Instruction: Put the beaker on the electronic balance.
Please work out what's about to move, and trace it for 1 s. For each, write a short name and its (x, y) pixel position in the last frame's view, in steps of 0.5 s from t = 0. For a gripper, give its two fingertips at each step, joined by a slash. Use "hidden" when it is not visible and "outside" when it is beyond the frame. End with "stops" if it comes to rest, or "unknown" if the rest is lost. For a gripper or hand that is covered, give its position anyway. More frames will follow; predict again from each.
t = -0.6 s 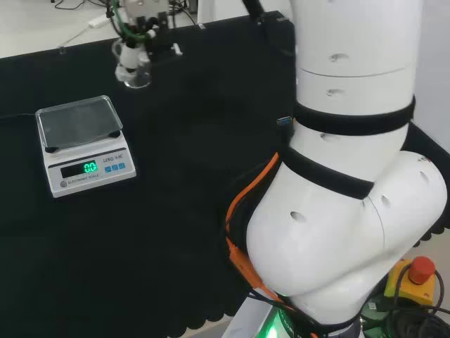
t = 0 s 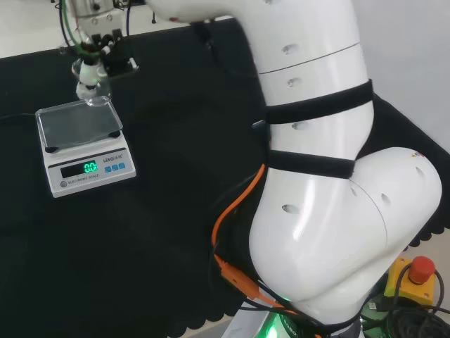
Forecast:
clear glass beaker: (93, 82) (82, 103) (79, 113)
robot gripper: (85, 94)/(99, 76) (75, 113)/(89, 96) (72, 123)/(86, 105)

